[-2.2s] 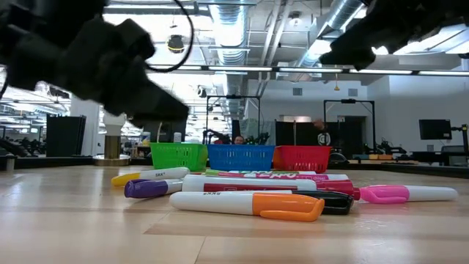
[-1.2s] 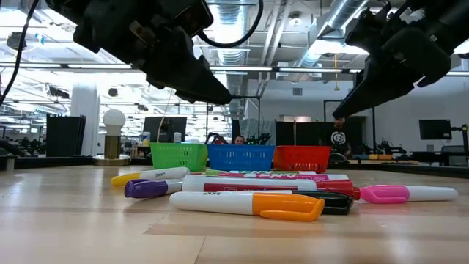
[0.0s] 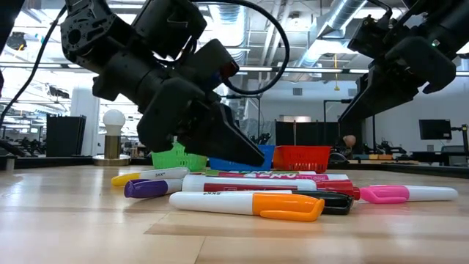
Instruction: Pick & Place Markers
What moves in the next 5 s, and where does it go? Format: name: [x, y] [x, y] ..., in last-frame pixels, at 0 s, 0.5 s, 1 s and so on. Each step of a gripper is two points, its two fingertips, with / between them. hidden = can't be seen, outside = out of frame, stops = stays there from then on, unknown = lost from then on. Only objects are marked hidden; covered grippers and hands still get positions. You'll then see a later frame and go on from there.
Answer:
green Expo marker: [260, 175] [258, 175] [255, 175] [253, 175] [252, 173] [258, 163] [267, 84] [269, 46] [268, 22] [267, 2] [266, 0]
robot's left gripper: [263, 160]/[261, 163] [258, 177]/[257, 179] [251, 187]/[250, 188] [242, 198]/[239, 201] [238, 200]/[236, 204] [255, 174]/[254, 175] [271, 82]/[272, 78] [268, 68]/[271, 65] [271, 55]/[274, 49] outside outside
robot's right gripper: [343, 123]/[340, 123] [344, 123]/[340, 124] [344, 123]/[341, 124] [344, 123]/[341, 124] [344, 123]/[341, 124] [344, 123]/[341, 124] [344, 124]/[341, 124] [344, 124]/[341, 124] [321, 93]/[320, 98] [291, 3]/[291, 15] outside

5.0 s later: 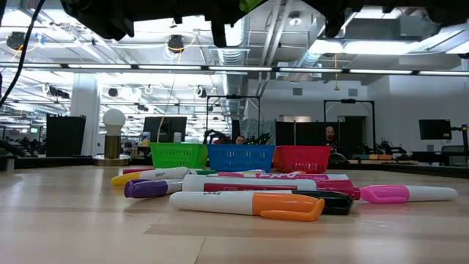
green Expo marker: [266, 0] [266, 0] [266, 0] [266, 0] [264, 0] [266, 19] [276, 60] [286, 93] [295, 123] [300, 142] [299, 145]
robot's left gripper: outside outside outside outside outside [272, 9]/outside outside [213, 14]/outside [206, 32]/[203, 13] stops
robot's right gripper: outside outside outside outside outside outside [277, 53]/[279, 56] [290, 100]/[292, 102] [296, 108]/[298, 110] [296, 129]/[299, 131] [293, 127]/[301, 133]

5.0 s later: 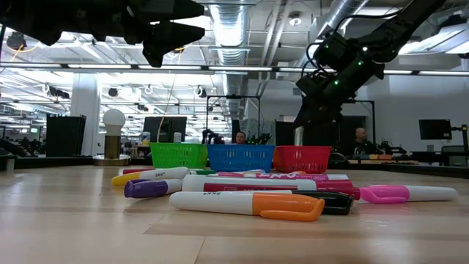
robot's left gripper: [206, 32]/[203, 12] [206, 33]/[203, 14] [198, 61]/[197, 43] [196, 58]/[191, 37] [196, 58]/[190, 36] [186, 89]/[181, 72] [187, 89]/[183, 74] stops
robot's right gripper: [293, 127]/[301, 133] [281, 109]/[289, 116] [286, 48]/[284, 68] [322, 29]/[322, 42] [327, 19]/[320, 38] [312, 91]/[305, 98] [314, 149]/[306, 148] [316, 135]/[304, 138] [311, 164]/[298, 164] [311, 179]/[299, 178] [313, 191]/[306, 187]

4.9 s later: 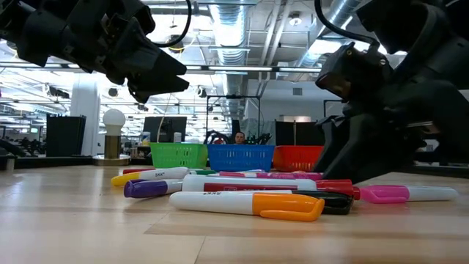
pink Expo marker: [281, 178] [281, 177] [260, 110] [271, 53] [279, 45] [289, 66] [294, 96] [297, 123] [296, 136] [297, 159] [298, 164]
robot's right gripper: [314, 192]/[306, 188] [311, 188]/[306, 185] [293, 122]/[291, 123] [306, 44]/[302, 51] [298, 59]/[301, 63] [303, 64]/[307, 66] [293, 111]/[298, 112] [300, 127]/[306, 128] [302, 129]/[308, 131] [301, 129]/[312, 132] [291, 113]/[302, 117]

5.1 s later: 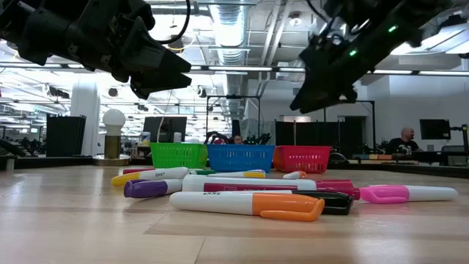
red Expo marker: [270, 188] [270, 188] [270, 188] [270, 188] [270, 188] [270, 188] [270, 188] [270, 188] [268, 188] [264, 180] [281, 151]
robot's left gripper: [192, 82]/[190, 70] [193, 82]/[190, 69] [192, 81]/[188, 67] [195, 67]/[172, 44] [224, 109]/[198, 92] [217, 135]/[197, 133] stops
robot's right gripper: [291, 109]/[300, 112] [352, 123]/[340, 124] [326, 145]/[316, 146] [324, 117]/[311, 121] [338, 105]/[326, 110] [319, 164]/[309, 161] [337, 178]/[322, 175] [347, 203]/[331, 198] [337, 201]/[326, 197] [332, 197]/[325, 195] [350, 163]/[342, 163]

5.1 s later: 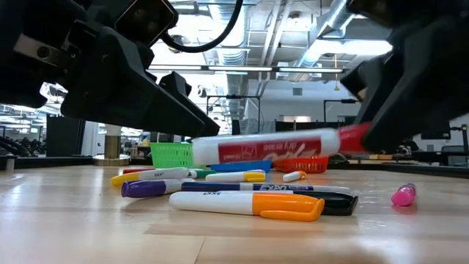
red Expo marker: [284, 145] [284, 140] [284, 135] [288, 110] [293, 96] [299, 121] [303, 143] [303, 151] [302, 160] stops
robot's left gripper: [218, 133]/[199, 130] [210, 135]/[193, 127] [180, 50]/[163, 23] [176, 72]/[165, 49] [180, 65]/[168, 40] [181, 62]/[170, 37] [181, 62]/[170, 36] [181, 61]/[170, 35] [181, 61]/[170, 35] [173, 71]/[160, 47] [172, 70]/[159, 46]
robot's right gripper: [362, 149]/[352, 149] [365, 133]/[355, 135] [362, 131]/[353, 133] [335, 138]/[335, 140] [318, 85]/[322, 86] [316, 115]/[320, 115] [315, 141]/[318, 140] [312, 144]/[319, 141] [308, 118]/[318, 115] [335, 67]/[333, 72] [394, 73]/[379, 80]

